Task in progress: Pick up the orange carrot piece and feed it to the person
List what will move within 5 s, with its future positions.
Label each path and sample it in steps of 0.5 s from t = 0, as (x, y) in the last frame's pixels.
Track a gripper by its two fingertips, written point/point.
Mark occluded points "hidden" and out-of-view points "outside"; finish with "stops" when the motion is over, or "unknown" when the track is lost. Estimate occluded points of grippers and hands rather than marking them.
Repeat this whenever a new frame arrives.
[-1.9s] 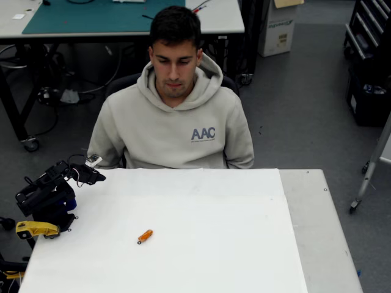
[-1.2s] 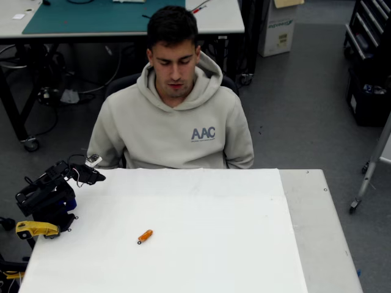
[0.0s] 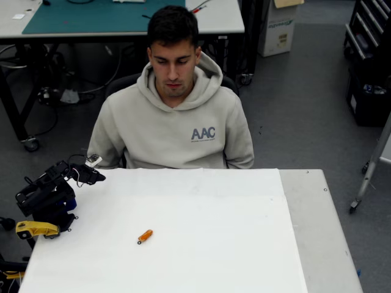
gripper: (107, 178)/(107, 178) (107, 178)/(107, 178) (107, 178)/(107, 178) (107, 178)/(107, 178) (108, 172)/(108, 172) (123, 174)/(123, 174) (135, 188)/(135, 188) (142, 212)/(142, 213) (144, 231)/(144, 231) (142, 236)/(142, 236) (142, 235)/(143, 235)

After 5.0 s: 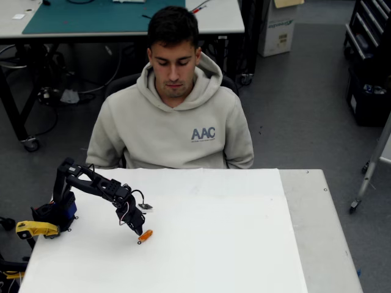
orange carrot piece: (145, 236) (145, 236) (148, 238) (150, 239) (150, 239) (149, 238) (152, 232) (161, 220) (171, 207) (177, 186) (179, 154)
gripper: (142, 235)/(143, 235) (142, 235)/(143, 235) (143, 235)/(147, 243) (142, 236)/(147, 244) (148, 235)/(153, 242) (146, 238)/(151, 246) (146, 241)/(147, 244) (147, 239)/(149, 242) (164, 224)/(166, 226) (181, 189)/(183, 190) (183, 161)/(185, 161)

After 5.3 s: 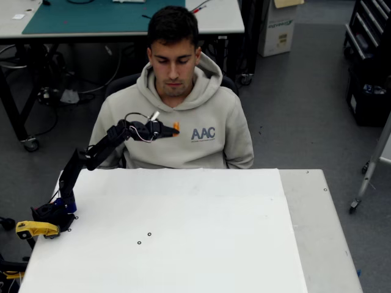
orange carrot piece: (176, 129) (178, 121) (176, 106) (172, 97) (169, 96) (169, 96) (169, 96) (170, 96) stops
gripper: (179, 134)/(181, 133) (180, 128)/(182, 127) (180, 103)/(180, 102) (179, 100)/(179, 99) (175, 97)/(175, 95) (175, 97)/(175, 95) (175, 97)/(176, 96) (175, 97)/(175, 95) (175, 97)/(176, 91) (181, 102)/(181, 97) (184, 106)/(184, 100)

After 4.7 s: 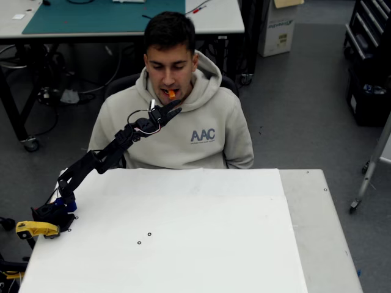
gripper: (183, 105)/(183, 99) (184, 106)/(184, 104) (182, 105)/(182, 105) (185, 119)/(185, 119) (171, 119)/(172, 119) (146, 157)/(146, 157) (123, 176)/(123, 176) (117, 178)/(117, 178) (108, 185)/(109, 185) (101, 188)/(101, 188) (101, 188)/(101, 188)

